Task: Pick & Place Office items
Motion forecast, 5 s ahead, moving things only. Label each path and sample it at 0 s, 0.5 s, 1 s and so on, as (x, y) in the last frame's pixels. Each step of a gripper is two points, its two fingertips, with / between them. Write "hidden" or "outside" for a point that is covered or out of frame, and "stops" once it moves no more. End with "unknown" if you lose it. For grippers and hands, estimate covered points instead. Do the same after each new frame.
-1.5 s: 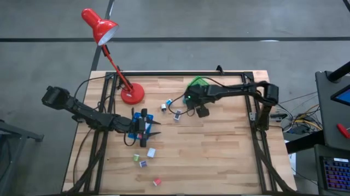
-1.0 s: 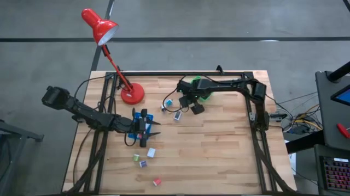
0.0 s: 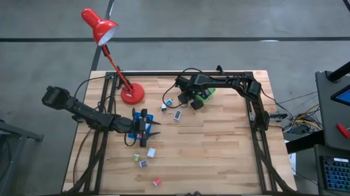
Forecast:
small teal box: (185, 101) (185, 101) (185, 101) (185, 101) hidden hidden (173, 101) (164, 94) (157, 86) (159, 81) (173, 79)
robot's right gripper: (190, 104)/(185, 95) (189, 105)/(183, 96) (191, 106)/(185, 98) (191, 105)/(188, 101) (190, 105)/(188, 102) (184, 105)/(182, 101) (178, 102)/(177, 98) (165, 97)/(165, 93) (154, 87)/(155, 83) (156, 83)/(157, 79) (167, 80)/(169, 76)

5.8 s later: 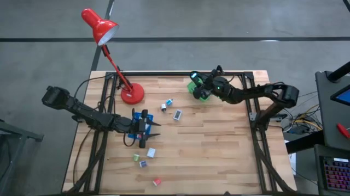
small teal box: (194, 76) (196, 80) (198, 84) (200, 89) (201, 90) (202, 90) hidden hidden hidden hidden (203, 91)
robot's left gripper: (161, 126)/(161, 134) (161, 126)/(161, 134) (161, 126)/(161, 134) (161, 126)/(161, 134) (161, 126)/(161, 134) (161, 126)/(161, 134) (161, 126)/(161, 134) (161, 126)/(161, 134) (161, 126)/(161, 134) (160, 128)/(159, 136) (167, 120)/(167, 127)
robot's right gripper: (193, 79)/(196, 76) (195, 83)/(198, 80) (198, 86)/(200, 83) (200, 90)/(202, 87) (200, 91)/(202, 87) (199, 92)/(204, 86) (194, 86)/(199, 80) (182, 89)/(186, 81) (177, 106)/(179, 95) (181, 114)/(182, 104) (193, 116)/(193, 106)

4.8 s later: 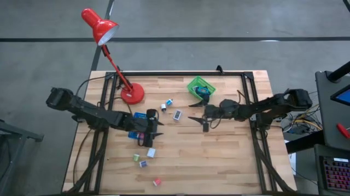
robot's left gripper: (164, 125)/(163, 133) (168, 113)/(167, 120) (166, 109)/(162, 119) (166, 106)/(162, 116) (165, 105)/(162, 114) (166, 104)/(163, 113) (165, 102)/(162, 112) (163, 104)/(162, 112) (162, 103)/(162, 106) stops
robot's right gripper: (188, 116)/(188, 106) (197, 117)/(197, 107) stops

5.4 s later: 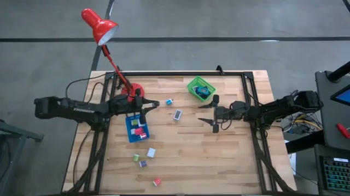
black thread spool: (156, 103) (155, 108) (154, 113) (151, 116) (147, 118) (144, 120) (141, 122) (138, 123) (137, 124) (136, 125) hidden
robot's left gripper: (156, 103)/(157, 107) (152, 106)/(152, 111) (152, 112)/(152, 116) (153, 115)/(153, 119) (147, 116)/(148, 120) (142, 119)/(142, 123) (138, 120)/(139, 124) (137, 122)/(138, 126) (136, 124)/(137, 128) stops

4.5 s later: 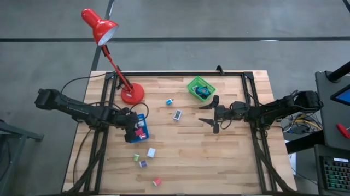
robot's left gripper: (136, 124)/(137, 129) (136, 123)/(138, 130) (148, 114)/(150, 122) (155, 110)/(157, 118) (156, 104)/(158, 112) (164, 104)/(166, 112) (168, 100)/(170, 107) stops

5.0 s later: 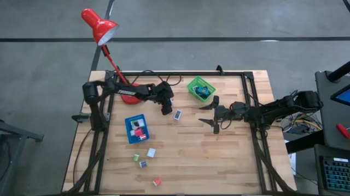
light blue thread spool: (170, 102) (170, 102) (170, 102) (164, 104) (158, 105) (153, 107) (151, 112) (149, 118) (144, 121) (139, 124) (136, 127)
robot's left gripper: (169, 99)/(171, 105) (168, 101)/(170, 105) (169, 101)/(170, 105) (174, 100)/(175, 104) (165, 101)/(166, 105) (155, 106)/(155, 111) (154, 111)/(154, 116) (151, 118)/(151, 122) (144, 119)/(145, 123) (139, 122)/(140, 126) (137, 127)/(138, 131)

